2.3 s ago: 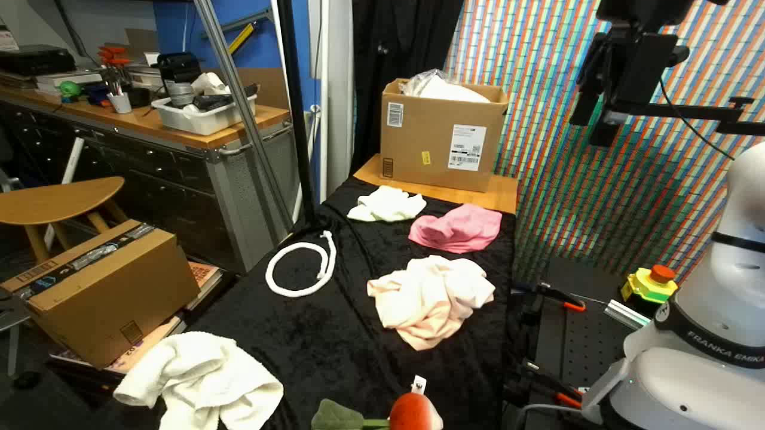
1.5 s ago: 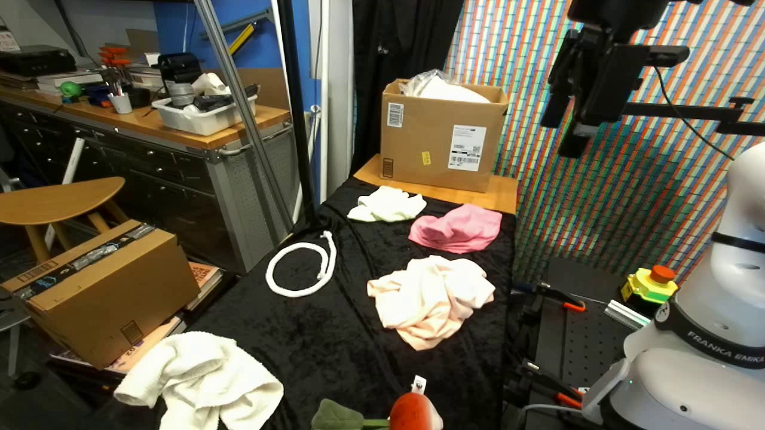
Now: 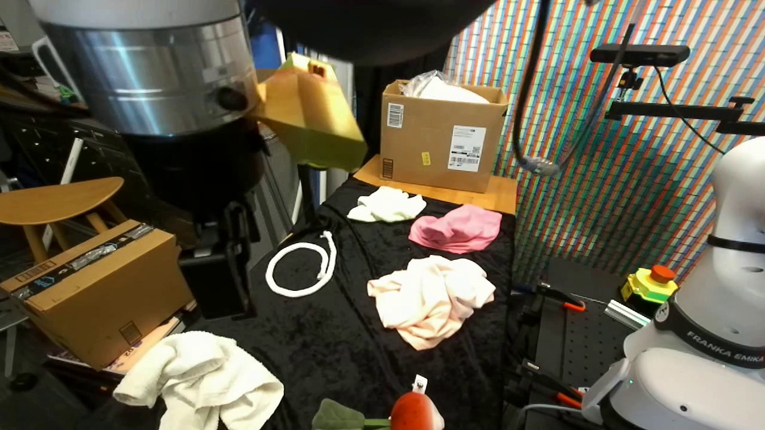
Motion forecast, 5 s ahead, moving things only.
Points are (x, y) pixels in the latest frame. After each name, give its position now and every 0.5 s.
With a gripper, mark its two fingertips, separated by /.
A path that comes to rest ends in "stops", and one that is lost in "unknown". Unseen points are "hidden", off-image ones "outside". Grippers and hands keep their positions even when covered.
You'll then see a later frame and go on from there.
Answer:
white towel: (201, 382) (201, 382) (201, 382) (201, 382) (201, 382) (201, 382) (201, 380) (199, 366) (197, 351) (210, 311) (262, 235)
gripper: (249, 239)/(245, 307) (202, 274)/(188, 338) (190, 305)/(168, 366) (200, 331)/(176, 391) (201, 339)/(177, 396) (211, 327)/(190, 377) (213, 322)/(191, 368) (205, 339)/(193, 362) (180, 332)/(176, 338) (198, 232)/(192, 236) (269, 148)/(264, 150)

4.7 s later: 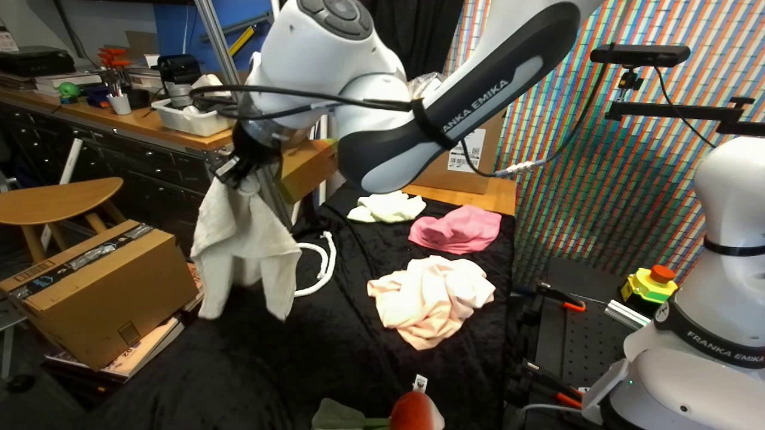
white towel: (244, 244) (277, 228) (301, 241) (307, 267) (307, 275) stops
gripper: (237, 180)/(232, 183) (279, 146)/(274, 149) (293, 177)/(286, 182) (316, 182)/(290, 202) (340, 243)/(316, 282) (386, 324)/(381, 380) (399, 340)/(404, 393) (400, 366)/(402, 419) (397, 380)/outside (405, 385)/outside (416, 396)/outside

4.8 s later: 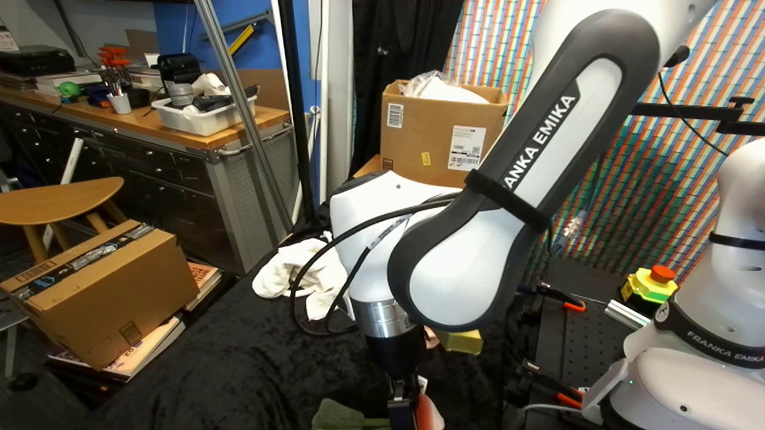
red plush radish with green leaves: (385, 417) (382, 416) (379, 415) (373, 410) (331, 344) (311, 278) (315, 277) (314, 281) (311, 288) (307, 300) (300, 306)
gripper: (412, 392)/outside (415, 396)/outside (412, 404)/outside (403, 404)/(404, 416) (349, 329)/(347, 337) (332, 272)/(327, 277) (333, 275)/(327, 280) (324, 293)/(319, 299) (331, 289)/(318, 302) (336, 277)/(306, 306) (340, 273)/(310, 303)

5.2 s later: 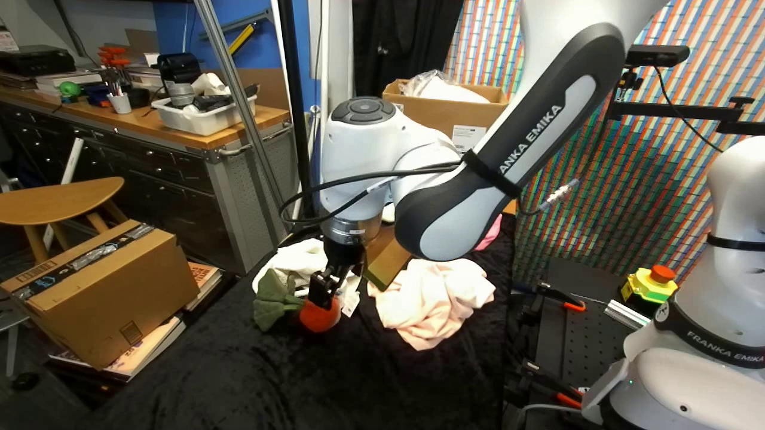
gripper: (353, 274)/(325, 305) (396, 257)/(373, 287) (430, 255)/(407, 280) (454, 261)/(429, 283) (469, 271)/(443, 293) (463, 285)/(438, 307) (458, 297)/(434, 320) (460, 285)/(438, 307) (463, 275)/(440, 296) (462, 281)/(438, 302) (459, 288)/(434, 309)

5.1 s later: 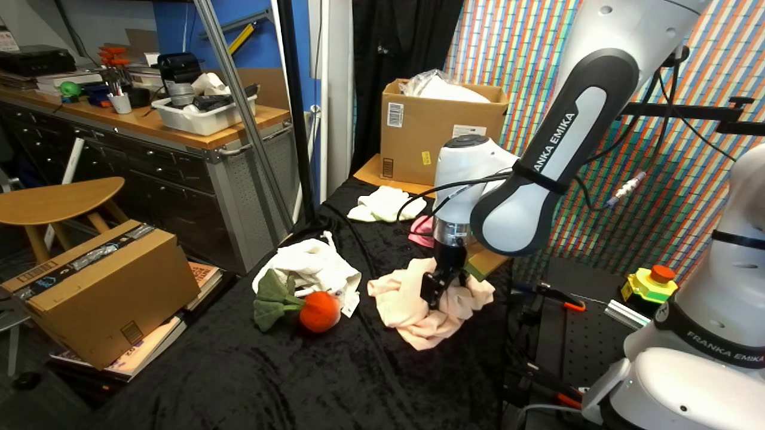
peach cloth: (430, 301) (428, 301) (419, 296) (401, 284) (379, 272) (346, 260) (321, 256) (317, 277) stops
gripper: (458, 289)/(434, 309) (443, 297)/(432, 306) (427, 297)/(424, 299) (399, 265)/(397, 267) (372, 249)/(369, 251) (340, 229)/(337, 230) (317, 207)/(311, 210) (334, 214)/(308, 226) (377, 202)/(347, 223) (405, 174)/(379, 190) (432, 171)/(408, 182)

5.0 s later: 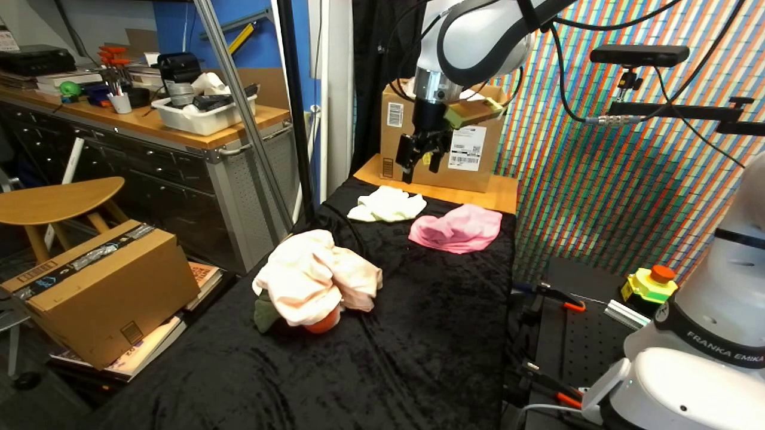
gripper: (432, 171)/(408, 182) (457, 195)/(433, 205) (466, 212)/(443, 226) (467, 214)/(444, 232) (464, 221)/(440, 240) (466, 213)/(442, 231) (463, 207)/(438, 224) (464, 214)/(439, 231) (459, 216)/(440, 229) (450, 223)/(445, 226) (433, 224)/(431, 225)

